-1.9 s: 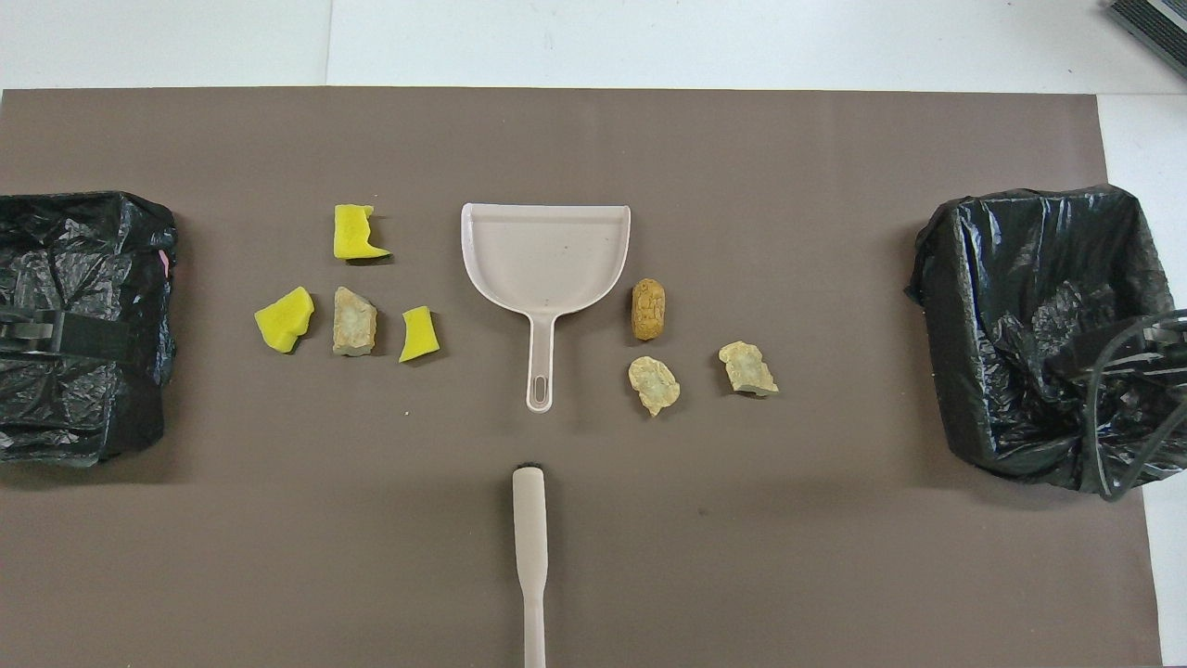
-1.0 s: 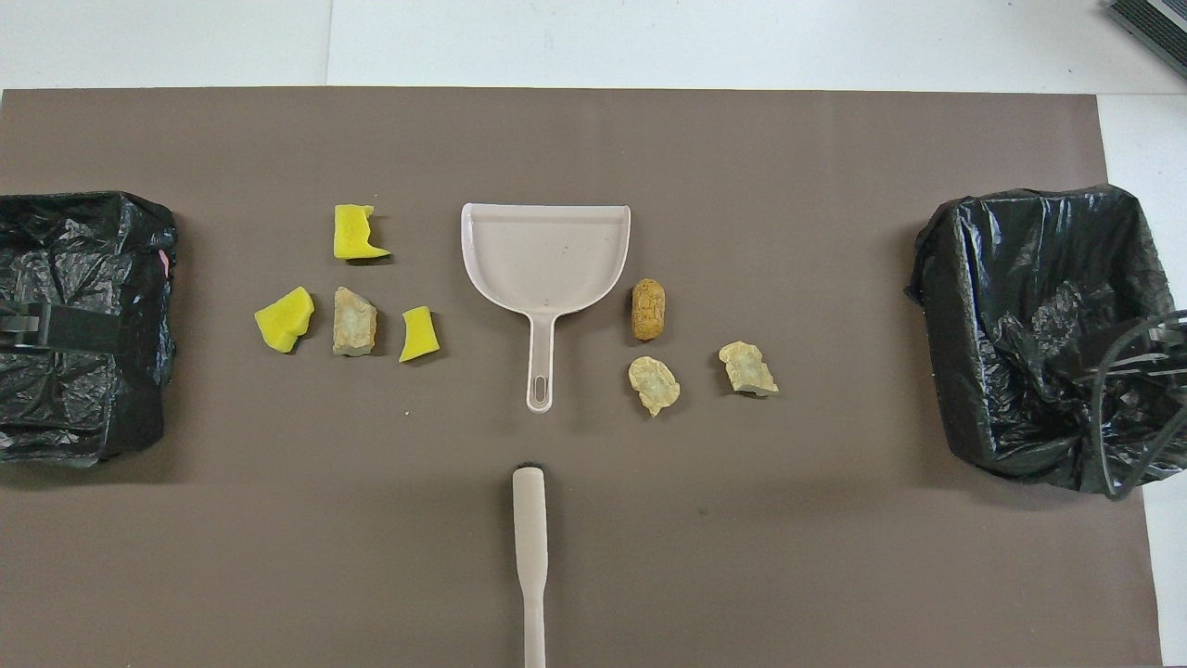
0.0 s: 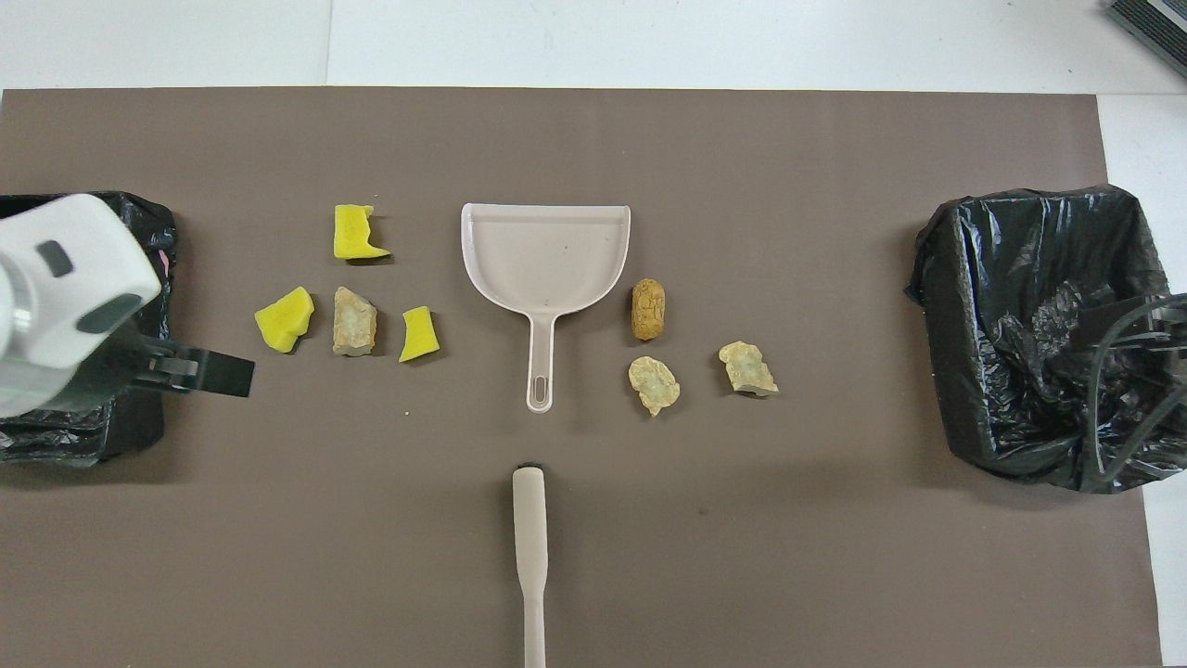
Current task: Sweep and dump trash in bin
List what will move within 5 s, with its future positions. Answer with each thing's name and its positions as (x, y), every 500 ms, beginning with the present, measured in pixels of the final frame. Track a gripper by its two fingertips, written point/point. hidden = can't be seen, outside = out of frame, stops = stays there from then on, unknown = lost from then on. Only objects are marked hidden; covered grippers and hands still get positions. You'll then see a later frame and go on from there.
beige hand brush: (530, 572) (530, 572) (530, 572) (530, 572) (530, 572) (493, 552) (407, 486) (282, 375) (218, 258) (223, 225) (217, 203)
robot's left gripper: (381, 479)/(281, 463) (509, 556)/(422, 543) (551, 613)/(477, 604) (573, 635)/(502, 626) (541, 617)/(520, 614) (496, 590)/(474, 587) (355, 498)/(331, 495) (237, 368)/(214, 366) (217, 280)/(195, 277) (233, 262)/(212, 260) (221, 249)/(200, 247)
robot's right gripper: (1162, 338)/(1062, 336) (1156, 337)/(1056, 336) (1151, 332)/(1051, 332) (1142, 332)/(1042, 333) (1133, 333)/(1034, 335) (1058, 305)/(961, 312) (896, 279)/(808, 278) (690, 308)/(613, 300) (598, 333)/(526, 327) (573, 345)/(507, 343) (558, 342)/(524, 342)

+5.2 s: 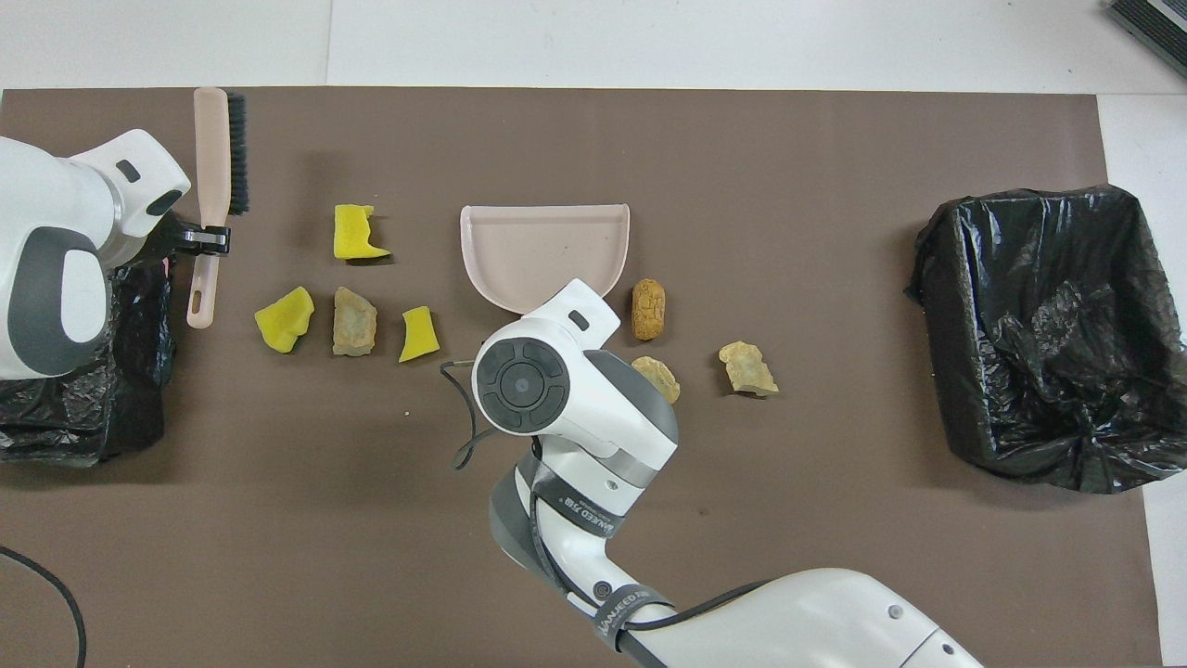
beige dustpan: (543, 278) (547, 275) (555, 267) (603, 295) (643, 321) (623, 323) (581, 348) (619, 345) (649, 342) (631, 360) (622, 360)
beige hand brush: (213, 197) (213, 184) (224, 226) (249, 300) (294, 326) (396, 356) (337, 365) (371, 378) (413, 391) (405, 386) (451, 400)
notched yellow sponge piece: (358, 232) (358, 232) (358, 232) (358, 232) (358, 232) (411, 241) stops
yellow sponge wedge: (284, 319) (284, 319) (284, 319) (289, 321) (331, 332) (440, 354) (394, 333) (412, 332) (450, 332) (447, 330) (490, 339)
small yellow and green sponge piece: (419, 334) (419, 334) (419, 334) (419, 334) (419, 334) (511, 327) (483, 350) (492, 356) (517, 369) (517, 369) (546, 378)
striped bread piece: (354, 323) (354, 323) (354, 323) (356, 323) (373, 325) (466, 328) (446, 343) (458, 343) (489, 343) (486, 341) (524, 347)
robot's left gripper: (216, 241)/(196, 239) (215, 229)/(194, 228) (227, 293)/(208, 292) (254, 352)/(235, 351) (374, 387)/(356, 384) (372, 369)/(352, 369) (345, 397)/(326, 402) (411, 421)/(392, 424) (421, 424)/(402, 427) (416, 418)/(397, 421) (489, 450)/(470, 450)
robot's right gripper: (557, 344)/(530, 345) (566, 337)/(543, 339) (628, 327)/(607, 341) (705, 334)/(693, 355) (724, 328)/(716, 351) (696, 332)/(690, 355) (665, 351)/(659, 374) (738, 331)/(732, 355) (717, 340)/(714, 365) (696, 345)/(694, 370) (676, 345)/(674, 369)

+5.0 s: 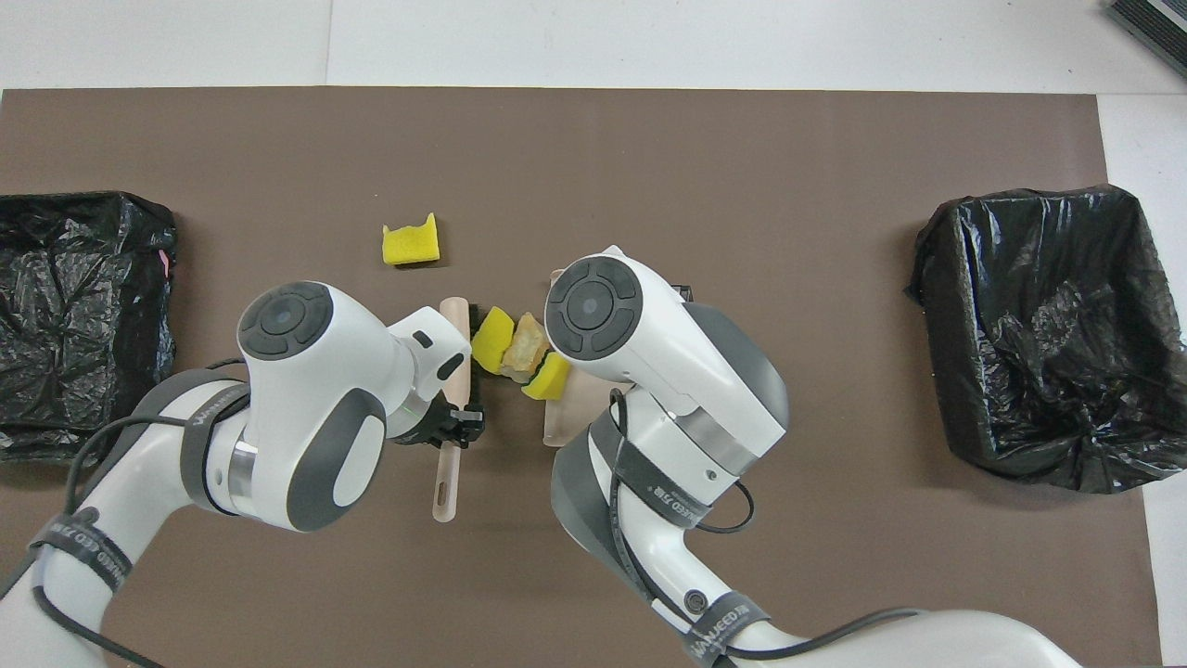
beige dustpan: (621, 360) (560, 347) (551, 343) (555, 330) (553, 332) (569, 345) (568, 343) (564, 339) (555, 334) stops
beige hand brush: (452, 401) (495, 421) (414, 355) (303, 262) (304, 241) (397, 302) (433, 337) (463, 369) (460, 377) (439, 371) (367, 399)
notched yellow sponge piece: (412, 241) (412, 241) (412, 241) (412, 241) (412, 241) (454, 256) (487, 294) (505, 312) (508, 309) (508, 300) (493, 296)
yellow sponge wedge: (492, 340) (538, 343) (473, 314) (449, 291) (449, 291) (458, 295) (482, 333) (492, 349) (479, 365) (453, 371) (440, 371)
striped bread piece: (525, 347) (567, 345) (518, 340) (477, 325) (473, 327) (484, 332) (491, 378) stops
robot's left gripper: (491, 451)/(472, 451) (498, 446)/(478, 444) (413, 392)/(392, 390) (299, 301)/(279, 299) (341, 304)/(322, 300) (390, 337)/(372, 332) (442, 389)/(425, 382) (461, 419)/(443, 412) (451, 419)/(432, 413) (404, 411)/(384, 409) (358, 446)/(339, 451)
robot's right gripper: (675, 345)/(673, 370) (631, 342)/(627, 366) (628, 339)/(624, 363) (637, 331)/(633, 354) (638, 339)/(633, 362) (645, 349)/(638, 373) (645, 347)/(638, 370) (642, 338)/(638, 360) stops

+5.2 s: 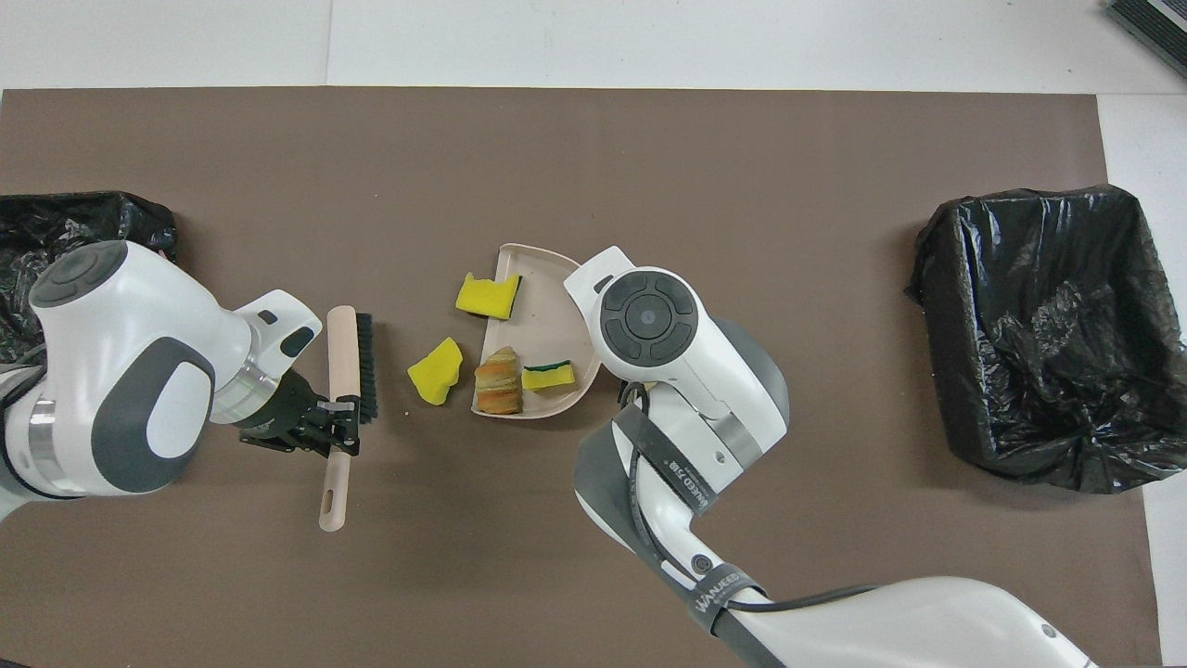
beige dustpan: (555, 336) (559, 340) (564, 343) (564, 341) (569, 338) (575, 334) (581, 327) (615, 319) (734, 305) (882, 309) (1013, 330)
beige hand brush: (345, 408) (410, 402) (486, 392) (457, 392) (427, 392) (397, 417) (400, 483) (467, 535) (507, 550) stops
notched yellow sponge piece: (488, 295) (512, 296) (540, 297) (521, 297) (525, 293) (529, 289) (533, 281) (573, 278) (701, 269) (849, 272) (981, 292)
yellow sponge wedge: (436, 371) (478, 360) (528, 347) (505, 354) (490, 354) (492, 353) (496, 352) (541, 350) (671, 336) (820, 338) (950, 359)
small yellow and green sponge piece: (549, 375) (561, 381) (575, 386) (579, 380) (586, 377) (593, 375) (605, 365) (643, 358) (758, 347) (904, 346) (1038, 361)
striped bread piece: (497, 380) (514, 384) (534, 386) (536, 390) (541, 386) (547, 384) (556, 380) (592, 375) (710, 362) (857, 364) (989, 383)
robot's left gripper: (388, 450)/(369, 455) (459, 438)/(441, 439) (492, 430)/(473, 429) (465, 431)/(445, 432) (430, 442)/(408, 443) (395, 465)/(371, 467) (392, 523)/(368, 526) (497, 583)/(475, 584) (522, 582)/(502, 582) (536, 580)/(487, 581) (521, 494)/(448, 509)
robot's right gripper: (640, 338)/(637, 361) (638, 339)/(636, 362) (640, 341)/(637, 364) (645, 335)/(643, 359) (658, 328)/(656, 352) (663, 325)/(662, 350) (678, 308)/(679, 333) (710, 290)/(713, 315) (838, 287)/(842, 312) (1007, 283)/(1011, 308) outside

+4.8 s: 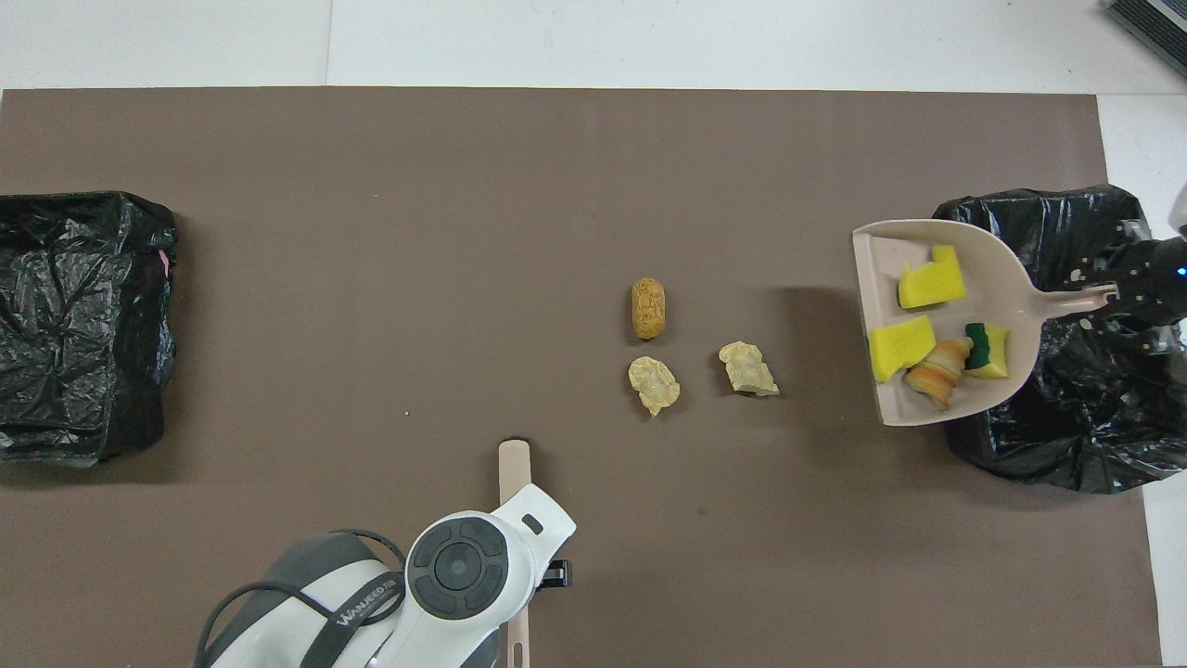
beige dustpan: (964, 317) (1075, 343) (1160, 355) (1172, 344) (1178, 347) (1182, 337) (1181, 332) (1154, 323) (1086, 301) (1033, 293) (939, 277)
notched yellow sponge piece: (931, 280) (1048, 304) (1145, 317) (1156, 305) (1174, 308) (1147, 314) (1086, 307) (1083, 308) hidden hidden (1087, 306)
yellow sponge wedge: (901, 347) (1008, 373) (1077, 384) (1063, 369) (1070, 364) (1020, 374) (1005, 377) stops
small yellow and green sponge piece: (987, 351) (1078, 369) hidden (1161, 360) (1088, 369) (1078, 361) (1070, 357) (1059, 354) hidden (1059, 354) (1059, 354)
striped bread piece: (938, 371) (1055, 394) (1147, 402) (1106, 388) (1107, 382) (1106, 379) (1106, 377) (1109, 379) (1109, 379) (1109, 379) hidden
robot's left gripper: (541, 549)/(468, 556) (458, 430)/(381, 447) (320, 393)/(242, 397) (198, 380)/(101, 375) (187, 361)/(86, 356) (133, 360)/(17, 355) (122, 359)/(6, 355) stops
robot's right gripper: (1119, 303)/(1124, 328) outside outside outside outside outside outside outside outside (1067, 359)/(1040, 372) (843, 351)/(816, 357)

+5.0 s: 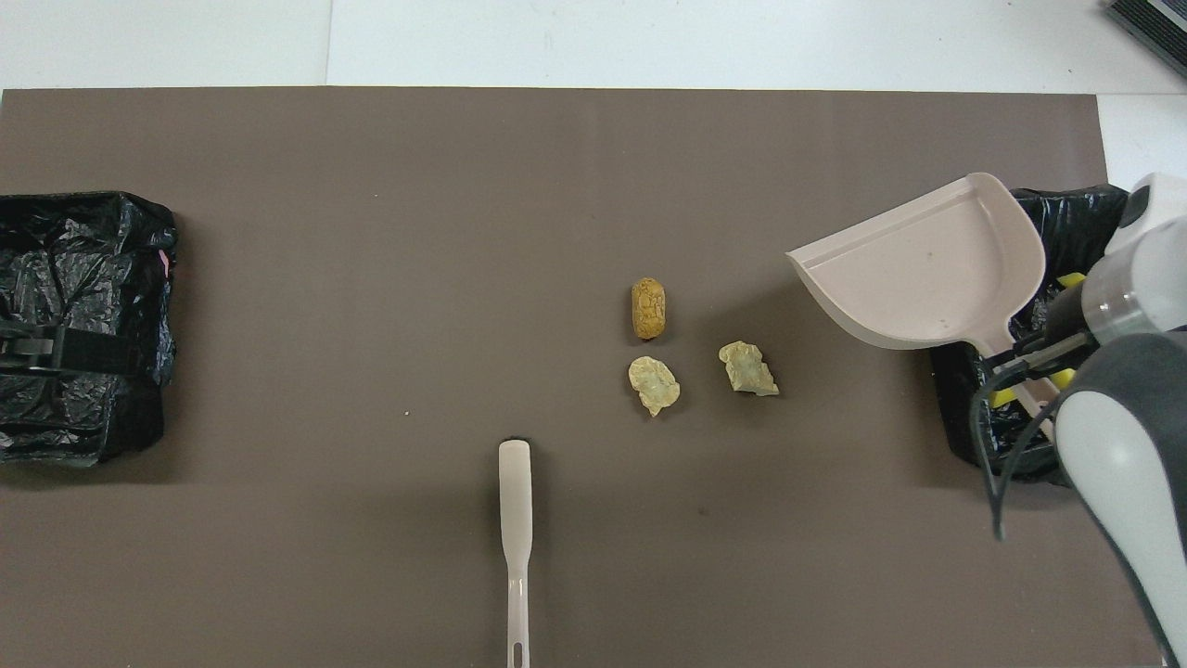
beige dustpan: (937, 276) (622, 275) (552, 255) (534, 259) stops
robot's right gripper: (836, 351)/(808, 358) (652, 351)/(624, 351) (548, 321)/(525, 319) (544, 313)/(499, 308) (631, 271)/(548, 264) (676, 333)/(587, 333) (755, 362)/(666, 368) (704, 433)/(620, 439) (647, 509)/(564, 511) (588, 539)/(512, 542) (556, 571)/(486, 574)

